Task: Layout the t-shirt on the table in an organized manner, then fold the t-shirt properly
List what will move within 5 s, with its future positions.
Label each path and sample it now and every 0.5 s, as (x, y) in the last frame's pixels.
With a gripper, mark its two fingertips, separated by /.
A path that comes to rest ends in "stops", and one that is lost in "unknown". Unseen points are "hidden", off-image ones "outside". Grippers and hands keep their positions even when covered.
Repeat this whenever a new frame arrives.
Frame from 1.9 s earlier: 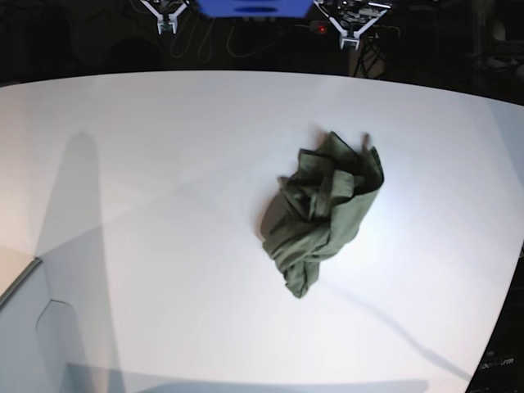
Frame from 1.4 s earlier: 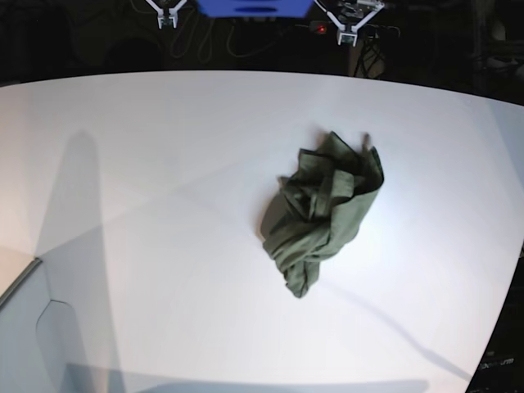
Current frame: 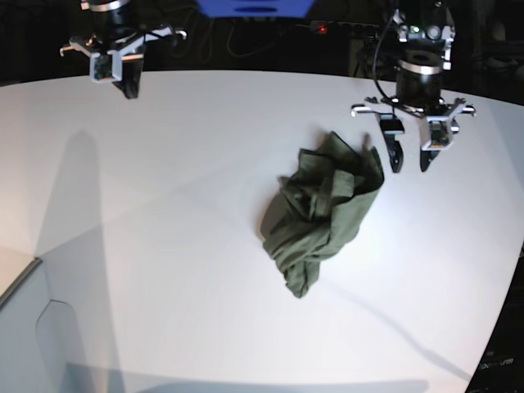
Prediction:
green t-shirt: (324, 210) (324, 210) (324, 210) (327, 210) (345, 200) (375, 183) (372, 183) (366, 193) (339, 181) (326, 172) (330, 169)
robot's left gripper: (419, 164)/(395, 165) (409, 210)/(364, 215) (384, 216)/(339, 214) (368, 211)/(353, 211) (393, 199)/(390, 199) (419, 164)/(406, 166) (412, 165)/(389, 169) (409, 205)/(406, 206) (369, 239)/(366, 239) (359, 158)/(356, 158) (361, 149)/(358, 148)
robot's right gripper: (136, 92)/(133, 92) (150, 130)/(117, 132) (152, 138)/(120, 139) (161, 147)/(129, 149) (216, 174)/(183, 180) (273, 169)/(240, 181) (280, 170)/(248, 183) (274, 165)/(243, 177) (236, 185)/(204, 193) (227, 201)/(195, 209) (270, 190)/(234, 204)

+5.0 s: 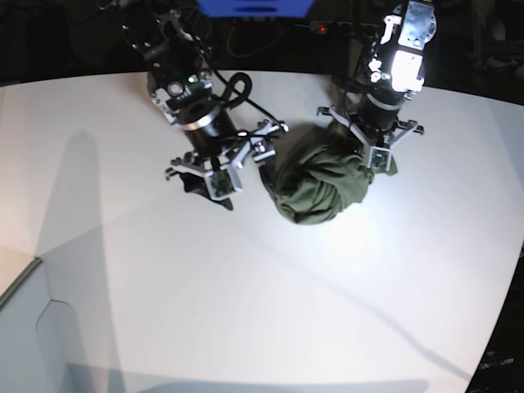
green t-shirt: (330, 169) (309, 192) (309, 190) (308, 189) (308, 188) (309, 188) (311, 188) (311, 188) (306, 185) (300, 181) (298, 180)
robot's left gripper: (361, 149)/(358, 148) (338, 180)/(335, 180) (241, 227)/(238, 227) (316, 172)/(314, 174) (334, 173)/(332, 174) (338, 172)/(337, 173) (339, 170)/(337, 171) (338, 168)/(333, 171) (341, 188)/(310, 198) (358, 199)/(323, 202) (318, 230)/(278, 222)
robot's right gripper: (270, 190)/(234, 204) (226, 179)/(190, 188) (191, 174)/(156, 180) (195, 173)/(160, 178) (248, 194)/(212, 204) (285, 181)/(252, 195) (306, 178)/(284, 191) (291, 188)/(288, 190) (293, 196)/(291, 197) (277, 193)/(274, 195) (275, 189)/(273, 191)

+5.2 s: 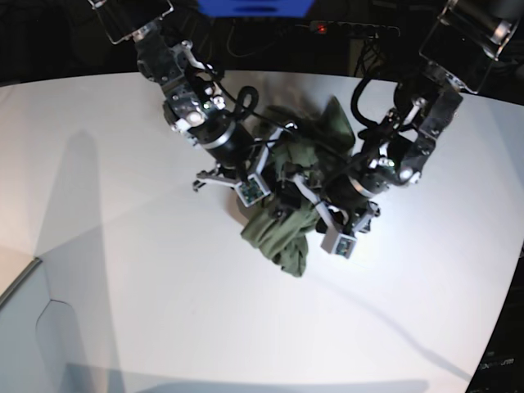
green t-shirt: (298, 180) (298, 179) (286, 190) (277, 195) (277, 208) (271, 258) (267, 244) (271, 202) (271, 190) stops
robot's left gripper: (318, 227)/(277, 214) (309, 209)/(296, 204) (338, 236)/(331, 235) (366, 213)/(361, 213) (385, 217)/(379, 216) (387, 308)/(381, 307) (369, 279)/(357, 276) (354, 168)/(337, 163) (415, 196)/(378, 200) (395, 191)/(360, 196) (392, 180)/(358, 188)
robot's right gripper: (275, 189)/(273, 191) (275, 188)/(273, 190) (232, 211)/(230, 212) (179, 224)/(176, 224) (145, 267)/(143, 267) (104, 323)/(101, 322) (93, 284)/(90, 284) (105, 228)/(103, 228) stops

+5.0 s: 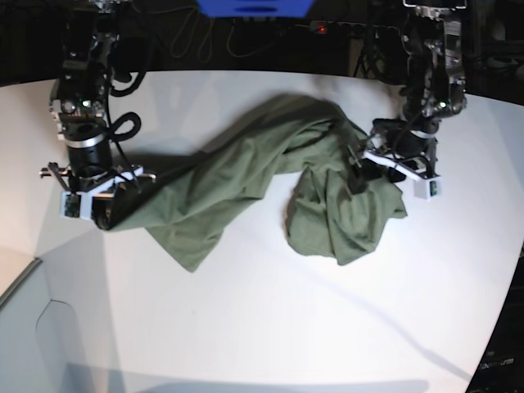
green t-shirt: (270, 187) (270, 188) (277, 256) (280, 242) (284, 211) (288, 206) (288, 206) (286, 223) (281, 258) (269, 229) (277, 220)
robot's left gripper: (392, 180)/(358, 188) (370, 195)/(368, 196) (396, 328)/(395, 329) (399, 291)/(398, 292) (399, 216)/(397, 217) (406, 200)/(405, 201) (405, 201)/(404, 201) (406, 225)/(405, 225) (408, 305)/(407, 306) (395, 298)/(394, 299) (407, 225)/(406, 226)
robot's right gripper: (107, 226)/(105, 226) (106, 226)/(104, 226) (89, 251)/(87, 251) (90, 190)/(80, 187) (77, 202)/(46, 193) (187, 242)/(156, 244) (190, 232)/(168, 234) (177, 269)/(175, 269) (140, 288)/(138, 288) (159, 165)/(157, 165) (117, 211)/(91, 213)

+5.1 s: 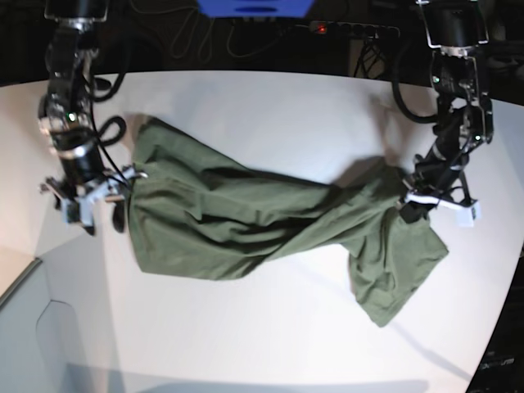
green t-shirt: (278, 218) (281, 215) (282, 214) (281, 216) (280, 218) (256, 322) (260, 305) (270, 263) (270, 263) (270, 263) (272, 268)
robot's left gripper: (409, 218)/(408, 219) (420, 201)/(418, 202) (419, 202)/(417, 203) (419, 201)/(417, 202) (423, 249)/(422, 250) outside (382, 339)/(380, 341) (389, 259)/(378, 266) (387, 231)/(368, 245) (369, 239)/(360, 245) (374, 302)/(373, 303)
robot's right gripper: (124, 228)/(99, 230) (176, 257)/(155, 260) (156, 271)/(134, 270) (159, 249)/(138, 247) (161, 277)/(160, 277) outside (78, 345)/(77, 344) (89, 295)/(88, 295) (90, 289)/(89, 289) (92, 283)/(91, 283) (90, 288)/(89, 288)

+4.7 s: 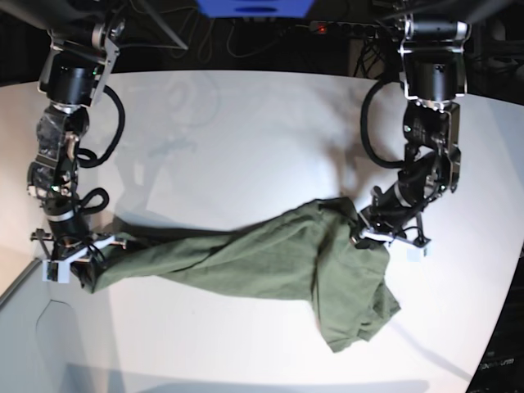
green t-shirt: (270, 263) (273, 272) (276, 263) (280, 239) (282, 236) (282, 235) (282, 235) (284, 234) (286, 258) (262, 306) (231, 358)
robot's left gripper: (360, 243)/(359, 243) (387, 343)/(385, 343) (387, 318)/(386, 318) (364, 206)/(346, 210) (401, 191)/(385, 201) (365, 182)/(348, 192) (357, 185)/(356, 185) (406, 233)/(405, 234) (416, 349)/(416, 349) outside outside
robot's right gripper: (92, 283)/(91, 283) (83, 302)/(82, 302) (83, 304)/(82, 304) (85, 302)/(84, 302) (86, 302)/(85, 302) (86, 302)/(85, 301) (86, 302)/(85, 301) (86, 302)/(84, 301) (97, 337)/(96, 337) outside outside

